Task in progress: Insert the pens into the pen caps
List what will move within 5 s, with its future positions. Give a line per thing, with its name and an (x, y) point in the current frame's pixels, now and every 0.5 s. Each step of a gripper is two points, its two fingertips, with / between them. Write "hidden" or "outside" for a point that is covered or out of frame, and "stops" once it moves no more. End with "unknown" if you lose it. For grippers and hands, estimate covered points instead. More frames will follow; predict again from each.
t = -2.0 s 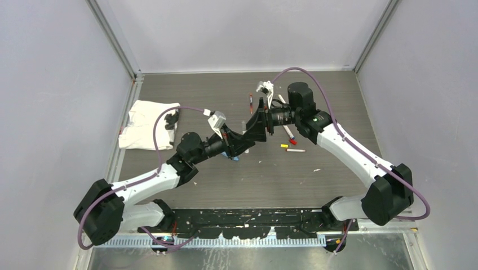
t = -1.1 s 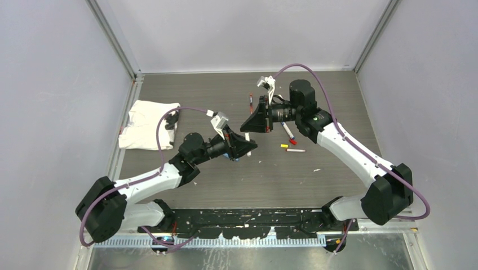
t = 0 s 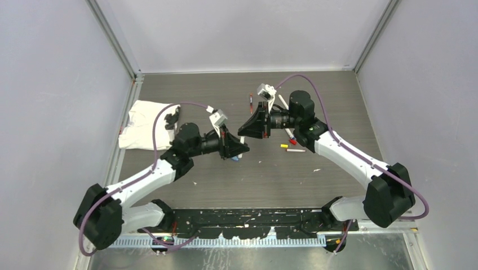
white pen: (242, 142) (242, 140) (226, 143) (210, 146) (195, 150) (195, 148) hidden hidden hidden hidden hidden
robot's left gripper: (247, 143)/(248, 145) (248, 142)/(249, 144) (246, 143)/(247, 145) (220, 150)/(223, 150) (197, 149)/(199, 148) (188, 151)/(195, 147) (187, 145)/(197, 139) (199, 142)/(211, 139) (222, 152)/(232, 150) (231, 145)/(238, 143) (231, 147)/(239, 145)
robot's right gripper: (238, 135)/(238, 133) (239, 139)/(239, 134) (262, 135)/(258, 122) (272, 127)/(282, 117) (276, 126)/(288, 116) (277, 125)/(289, 116) (278, 125)/(291, 116) (278, 128)/(289, 119) (282, 140)/(291, 131) (287, 139)/(297, 132) (288, 139)/(299, 132)

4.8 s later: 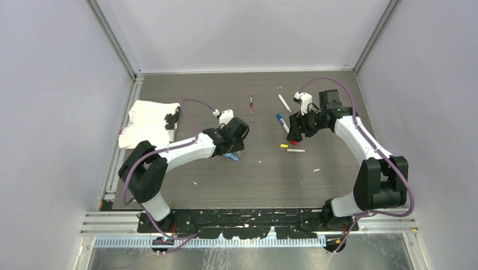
clear pen cap: (238, 151) (238, 151) hidden (238, 151) (238, 151) hidden hidden hidden (249, 146) (254, 146) (256, 146)
robot's left gripper: (232, 146)/(240, 144) (234, 149)/(241, 147) (235, 149)/(241, 148) (238, 148)/(241, 147) (237, 149)/(242, 148) (237, 151)/(242, 151) (239, 150)/(242, 150) (243, 151)/(246, 151) (247, 147)/(249, 147) (252, 146)/(254, 146) (255, 145)/(258, 145)
robot's right gripper: (288, 139)/(299, 132) (288, 139)/(299, 132) (285, 140)/(299, 132) (285, 140)/(299, 131) (285, 140)/(298, 132) (284, 140)/(297, 132) (284, 140)/(296, 131) (277, 139)/(288, 131) (264, 139)/(272, 138) (255, 138)/(261, 142) (254, 139)/(258, 142)

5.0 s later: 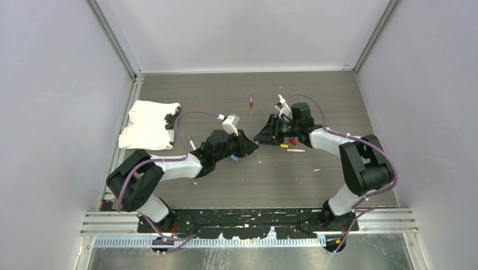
light blue highlighter: (229, 154) (229, 154) (229, 154) (227, 157) (224, 160) stops
clear pen cap: (256, 145) (256, 145) (256, 145) hidden hidden hidden (231, 150) (231, 148) (231, 148) (231, 148) hidden
robot's left gripper: (255, 145)/(258, 145) (255, 145)/(257, 145) (255, 144)/(257, 145) (248, 149)/(251, 149) (236, 143)/(238, 143) (230, 148)/(233, 148) (228, 147)/(234, 147) (224, 144)/(233, 144) (215, 145)/(226, 146) (212, 149)/(222, 149) (217, 152)/(227, 153)
robot's right gripper: (254, 140)/(258, 142) (253, 141)/(255, 142) (253, 141)/(256, 142) (264, 132)/(272, 133) (281, 131)/(294, 125) (285, 132)/(298, 125) (273, 126)/(285, 121) (252, 114)/(262, 111) (248, 108)/(256, 107) (251, 109)/(254, 108) (258, 121)/(259, 120)

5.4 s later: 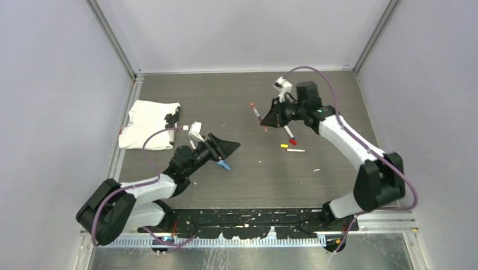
thin orange-red pen: (258, 117) (262, 113) (257, 115) (257, 115) (256, 117) (253, 122) (245, 132) (248, 148) (255, 166) (257, 169) (254, 158)
robot's left gripper: (232, 144)/(239, 142) (250, 120)/(255, 120) (253, 115)/(257, 115) (250, 118)/(254, 118) (254, 114)/(257, 115) (259, 115)/(260, 115) (248, 128)/(249, 128) (251, 164)/(252, 164) (261, 174)/(262, 174) (261, 177)/(262, 176) (239, 146)/(246, 153)
robot's right gripper: (262, 123)/(263, 123) (264, 119)/(264, 119) (260, 122)/(260, 122) (260, 122)/(261, 122) (260, 124)/(260, 123) (258, 125)/(258, 125) (270, 149)/(272, 129) (277, 166)/(269, 146) (270, 172)/(262, 160) (265, 173)/(264, 171) (264, 167)/(264, 165)

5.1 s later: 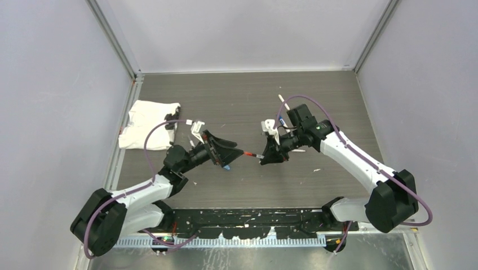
thin orange-red pen: (254, 155) (250, 144) (250, 140) hidden hidden (266, 131) (267, 129) stops
robot's left gripper: (236, 143)/(242, 150) (243, 133)/(248, 139) (251, 130)/(251, 130) (253, 131)/(254, 132) (253, 130)/(254, 131) (235, 137)/(241, 138) (224, 138)/(230, 137) (228, 150)/(233, 151) stops
robot's right gripper: (261, 163)/(260, 161) (253, 152)/(254, 151) (253, 152)/(253, 150) (249, 151)/(249, 146) (247, 151)/(246, 150) (256, 145)/(256, 144) (262, 138)/(262, 137) stops

